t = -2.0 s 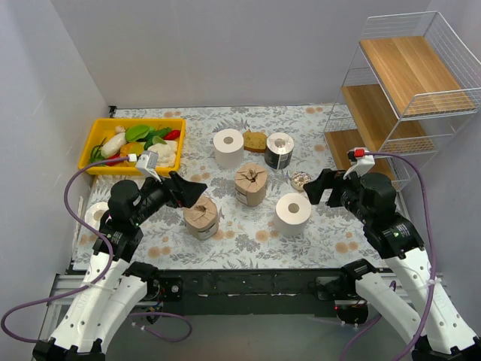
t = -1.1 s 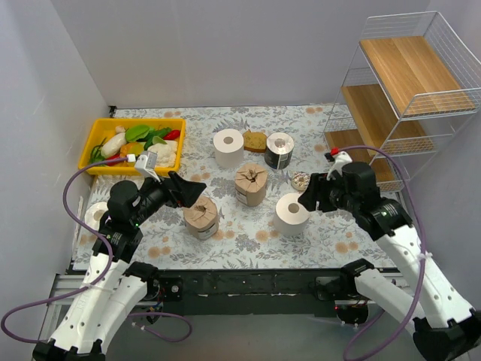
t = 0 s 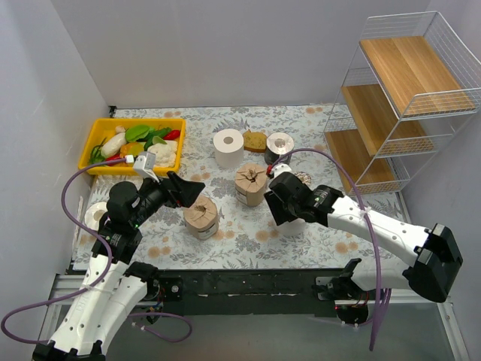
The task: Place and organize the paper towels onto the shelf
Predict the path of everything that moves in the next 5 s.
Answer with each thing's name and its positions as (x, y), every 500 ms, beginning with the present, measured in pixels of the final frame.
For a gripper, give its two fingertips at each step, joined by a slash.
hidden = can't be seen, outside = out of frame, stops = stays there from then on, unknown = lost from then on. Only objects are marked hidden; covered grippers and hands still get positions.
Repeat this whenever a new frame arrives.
white paper towel roll: (292, 214) (292, 214) (291, 212) (304, 124) (359, 60) (402, 47) (419, 41) (429, 36) stops
robot's right gripper: (276, 215)/(292, 208) (276, 214)/(292, 207) (281, 210)/(284, 208) (280, 128)/(287, 122) (360, 57)/(369, 51) (377, 54)/(387, 49) (392, 47)/(409, 40) (402, 27)/(429, 17) (421, 29)/(454, 24) (380, 50)/(408, 44) (285, 100)/(306, 93)

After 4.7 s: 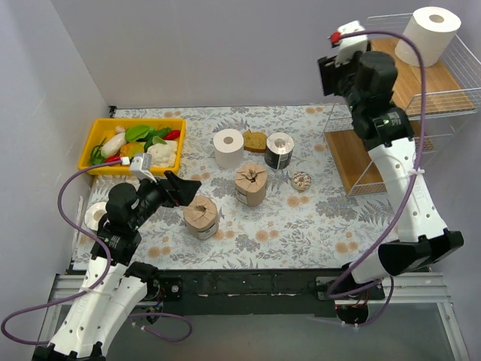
white paper towel roll: (228, 148) (228, 148) (228, 148) (228, 148) (228, 148) (228, 148) (229, 147) (231, 143) (245, 115) (314, 52) (379, 44)
robot's left gripper: (179, 181)/(200, 181) (175, 181)/(197, 180) (156, 180)/(179, 174) stops
robot's right gripper: (328, 70)/(351, 62) (258, 119)/(277, 112) (221, 146)/(236, 138) (214, 151)/(227, 143) (214, 148)/(226, 141) (213, 141)/(227, 132) (214, 147)/(226, 139) (218, 148)/(225, 142) (222, 117)/(229, 108) (294, 60)/(305, 51) (366, 39)/(382, 32)

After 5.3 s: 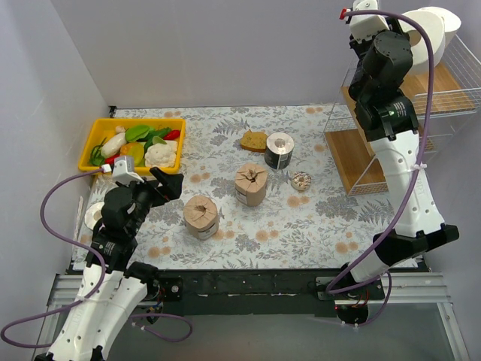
white paper towel roll: (416, 42) (435, 47) (450, 59) (447, 62) stops
robot's right gripper: (390, 41)/(406, 35) (408, 45)/(425, 41) (421, 53)/(443, 48) (422, 45)/(446, 39) (340, 52)/(361, 44) (288, 127)/(306, 121) (241, 180)/(255, 173) (230, 184)/(244, 176) (232, 184)/(247, 176) (238, 184)/(249, 177) (241, 186)/(249, 181)

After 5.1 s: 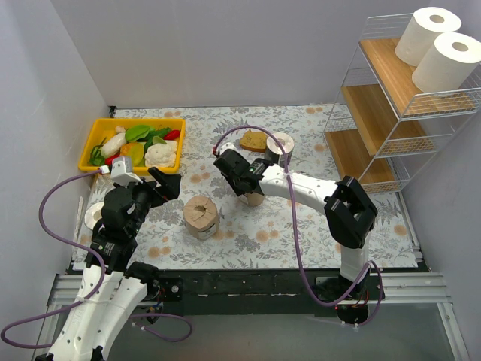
brown paper-wrapped roll: (251, 185) (286, 146) (331, 101) (350, 107) (363, 107) (369, 108) (369, 110) (371, 111) (374, 113) (388, 115) (393, 117)
robot's right gripper: (241, 186)/(248, 181) (247, 159)/(253, 151) (319, 109)/(327, 102) (336, 116)/(344, 110) (345, 116)/(354, 111) (351, 116)/(364, 108) (356, 114)/(370, 105) (352, 109)/(363, 102) (343, 108)/(351, 102) (364, 117)/(372, 111) (372, 118)/(382, 112)

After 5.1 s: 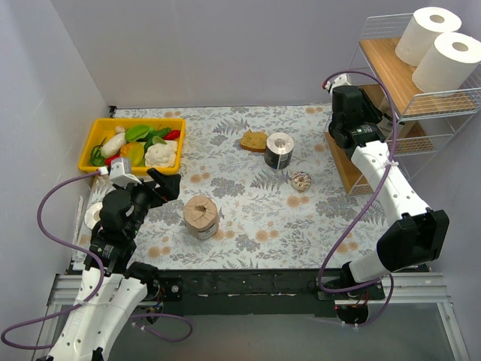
brown paper-wrapped roll: (201, 217) (201, 217) (201, 217) (201, 217) (212, 213) (249, 202) (273, 196) (273, 197) (273, 197) (274, 185) (294, 134)
robot's left gripper: (155, 181)/(178, 174) (149, 182)/(173, 173) (131, 189)/(154, 172) (131, 189)/(154, 173) (131, 189)/(154, 173) (132, 188)/(155, 172) (133, 188)/(156, 172) stops
robot's right gripper: (371, 118)/(380, 112) (288, 127)/(297, 121) (215, 190)/(230, 182) (203, 206)/(220, 198) (207, 205)/(214, 202) (263, 185)/(268, 183) (277, 185)/(290, 182) (259, 185)/(274, 180) (258, 191)/(272, 186) (263, 194)/(270, 190) (272, 141)/(279, 135)

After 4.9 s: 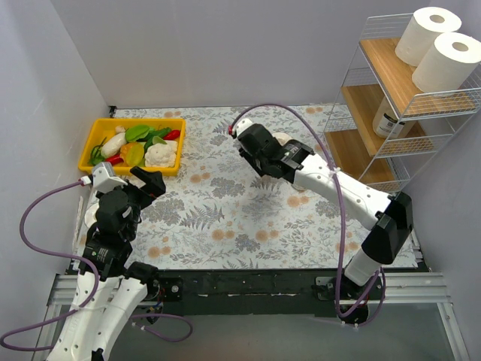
brown paper-wrapped roll: (277, 151) (335, 96) (358, 86) (362, 85) (362, 83) (362, 83) (363, 84) (370, 84) stops
robot's right gripper: (262, 163)/(268, 158) (322, 101)/(330, 96) (342, 94)/(350, 89) (345, 92)/(357, 84) (351, 88)/(363, 80) (350, 85)/(362, 77) (337, 82)/(345, 76) (354, 94)/(362, 88) (353, 97)/(361, 92) (291, 117)/(305, 109) (269, 144)/(283, 136)

